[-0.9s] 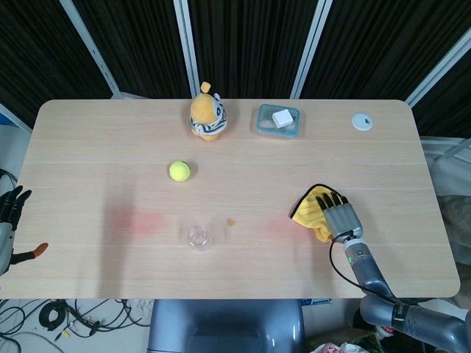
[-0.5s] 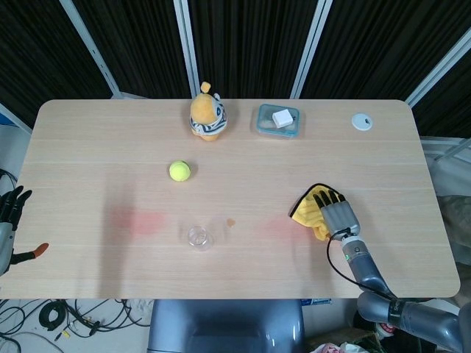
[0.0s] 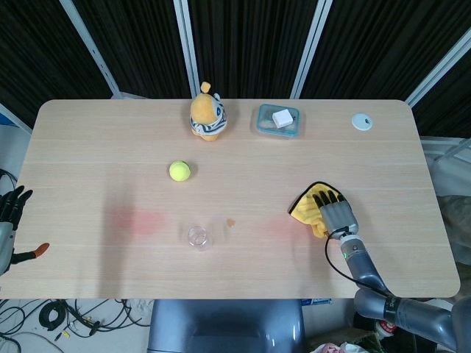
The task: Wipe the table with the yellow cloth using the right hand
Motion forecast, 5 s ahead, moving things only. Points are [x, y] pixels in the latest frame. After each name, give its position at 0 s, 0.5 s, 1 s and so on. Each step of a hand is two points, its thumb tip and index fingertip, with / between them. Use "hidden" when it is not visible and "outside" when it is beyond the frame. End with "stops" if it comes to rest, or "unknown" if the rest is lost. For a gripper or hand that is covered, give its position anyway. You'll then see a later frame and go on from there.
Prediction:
yellow cloth with black trim: [317, 208] [317, 214] [305, 217] [270, 221] [240, 226] [225, 227] [237, 221] [250, 214] [230, 228] [224, 230] [251, 211]
right robot hand: [318, 220]/[313, 195] [317, 219]/[314, 201] [307, 219]/[304, 205] [273, 224]/[269, 209] [243, 228]/[238, 214] [227, 228]/[222, 215] [239, 224]/[235, 210] [254, 218]/[249, 204] [232, 231]/[226, 218] [225, 232]/[220, 220] [254, 215]/[250, 201]

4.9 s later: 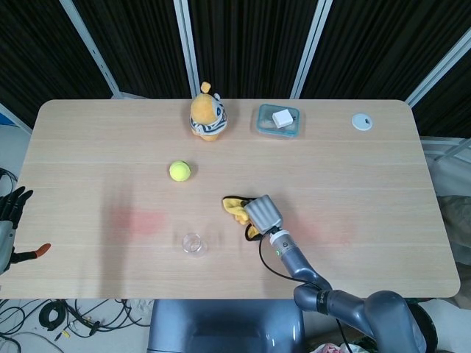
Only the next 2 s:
yellow cloth with black trim: [244, 213] [282, 201] [310, 190] [315, 195] [315, 195]
left robot hand: [49, 245]/[32, 190] [50, 245]/[33, 190] [51, 246]/[34, 191] [55, 246]/[40, 193] [56, 250]/[42, 196]
right robot hand: [247, 217]/[242, 204] [284, 205]/[282, 190] [315, 197]/[312, 178] [343, 211]/[337, 167] [404, 240]/[417, 192]

